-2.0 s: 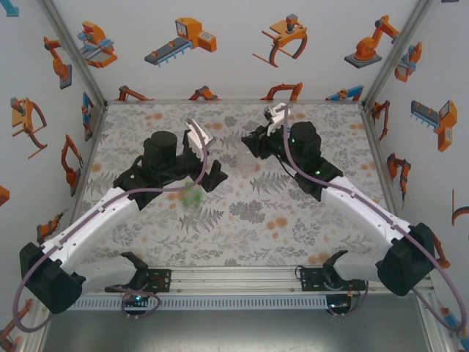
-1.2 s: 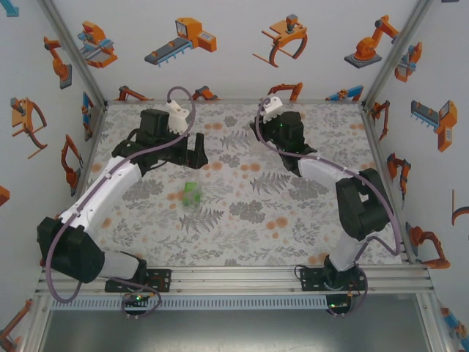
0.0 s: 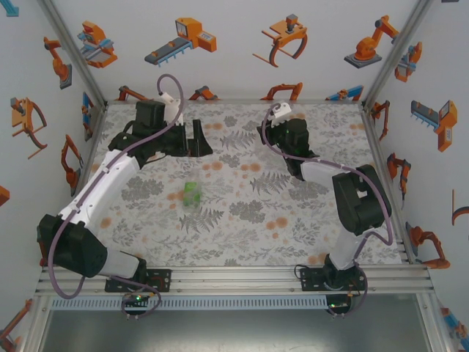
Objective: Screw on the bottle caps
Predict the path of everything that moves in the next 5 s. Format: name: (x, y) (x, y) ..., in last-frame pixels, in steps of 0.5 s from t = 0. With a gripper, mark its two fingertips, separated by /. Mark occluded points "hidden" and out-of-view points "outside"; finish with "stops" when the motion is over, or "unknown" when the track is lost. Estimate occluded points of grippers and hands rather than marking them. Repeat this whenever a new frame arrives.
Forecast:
clear bottle with green label: (192, 194) (192, 194) (192, 194) (192, 194) (192, 194) (192, 194) (192, 194) (192, 180) (192, 166) (200, 137) (200, 137)
robot's left gripper: (190, 137)/(211, 137) (191, 141)/(210, 143) (185, 147)/(203, 145) (174, 171)/(198, 165) (179, 185)/(201, 183) (184, 191)/(204, 190) (186, 194)/(204, 194) (188, 194)/(201, 193) (193, 169)/(206, 170) (200, 133)/(209, 140) (202, 137)/(210, 146)
robot's right gripper: (259, 120)/(268, 116) (258, 118)/(269, 113) (260, 116)/(272, 111) (269, 122)/(282, 117) (277, 135)/(290, 129) (280, 138)/(293, 133) (280, 138)/(293, 133) (279, 143)/(293, 138) (281, 151)/(294, 146) (282, 161)/(295, 157) (282, 175)/(294, 175)

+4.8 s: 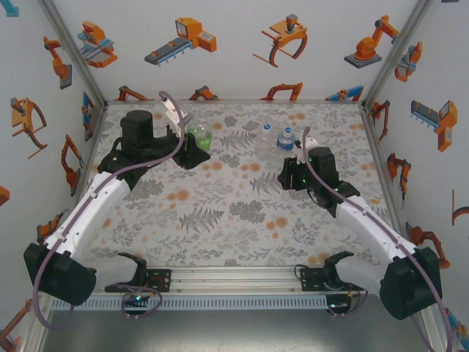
robot's right gripper: (281, 167)/(292, 165) (283, 177)/(295, 178) (281, 181)/(293, 182) (282, 183)/(292, 184) (283, 184)/(292, 185) (282, 185)/(290, 186) (253, 189)/(261, 188) (235, 204)/(243, 201) stops

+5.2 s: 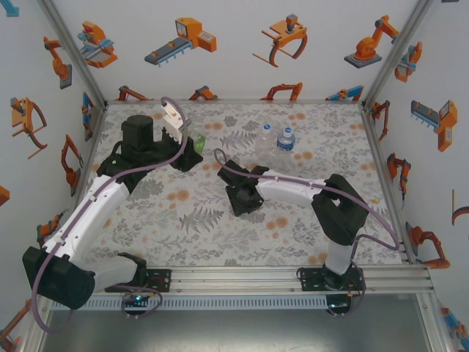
clear bottle with green label: (195, 139) (195, 139) (195, 139) (195, 139) (195, 139) (195, 139) (195, 139) (195, 140) (196, 142) (195, 148) (192, 151)
robot's left gripper: (194, 138)/(204, 146) (194, 138)/(204, 146) (194, 138)/(204, 146) (194, 138)/(204, 146) (194, 138)/(204, 146) (194, 138)/(204, 146) (194, 138)/(204, 146) (194, 138)/(204, 146) (195, 140)/(205, 148) (191, 146)/(201, 155) (190, 148)/(200, 157)
robot's right gripper: (235, 204)/(244, 201) (235, 204)/(244, 201) (234, 204)/(243, 201) (234, 204)/(244, 202) (235, 205)/(244, 202) (235, 207)/(244, 204) (236, 207)/(240, 205) (240, 200)/(247, 201) (251, 200)/(259, 201) (242, 195)/(253, 193) (238, 200)/(248, 196)

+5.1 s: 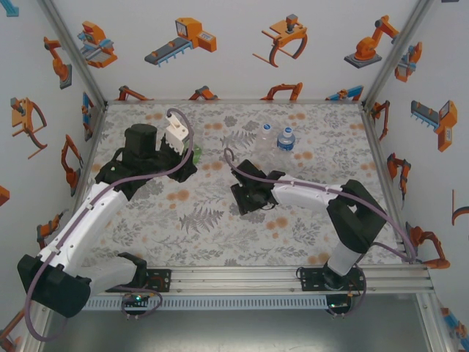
clear bottle with green label: (192, 151) (192, 151) (192, 151) (192, 151) (192, 151) (194, 155) (202, 172) (211, 190) (216, 202) stops
robot's left gripper: (190, 148)/(200, 157) (190, 148)/(200, 157) (190, 148)/(200, 157) (190, 148)/(200, 157) (190, 148)/(200, 157) (192, 149)/(202, 158) (203, 158)/(210, 170) (218, 190)/(218, 206) (221, 197)/(219, 212) stops
robot's right gripper: (238, 201)/(248, 197) (235, 200)/(245, 196) (237, 201)/(247, 196) (239, 203)/(247, 200) (238, 203)/(246, 199) (238, 201)/(245, 198) (239, 179)/(246, 173) (247, 176)/(253, 166) (235, 200)/(237, 189) (232, 202)/(233, 190) (229, 203)/(230, 191)

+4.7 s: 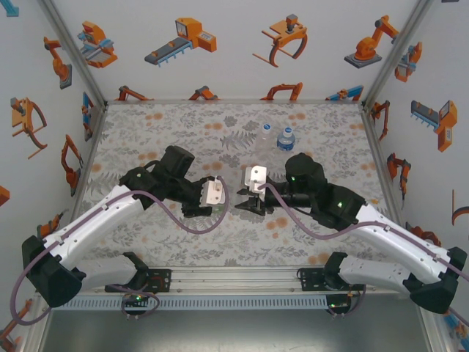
robot's left gripper: (222, 197)/(219, 213) (220, 198)/(218, 214) (219, 197)/(217, 213) (214, 192)/(215, 207) (220, 189)/(221, 204) (223, 190)/(223, 205) (224, 193)/(223, 209) (224, 194)/(223, 209) (223, 194)/(222, 210) (217, 189)/(218, 204) (218, 186)/(219, 201)
robot's right gripper: (231, 202)/(232, 190) (228, 203)/(229, 192) (226, 194)/(230, 185) (233, 179)/(239, 183) (231, 171)/(245, 176) (241, 179)/(250, 167) (234, 200)/(236, 181) (233, 202)/(233, 187) (232, 198)/(232, 187) (233, 176)/(239, 176) (234, 170)/(244, 174)

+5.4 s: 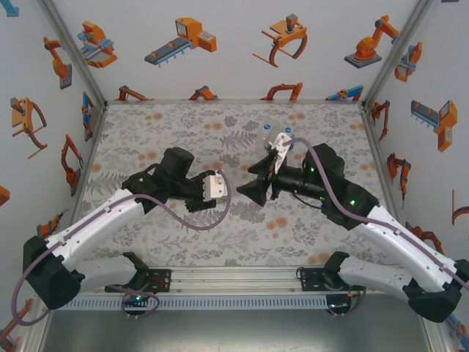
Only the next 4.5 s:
robot's right gripper: (237, 177)/(246, 161) (234, 200)/(234, 182) (233, 200)/(232, 185) (232, 196)/(233, 185) (234, 178)/(240, 177) (239, 174)/(245, 177) (238, 175)/(247, 165) (235, 201)/(235, 182) (232, 200)/(232, 185) (230, 193)/(232, 184)

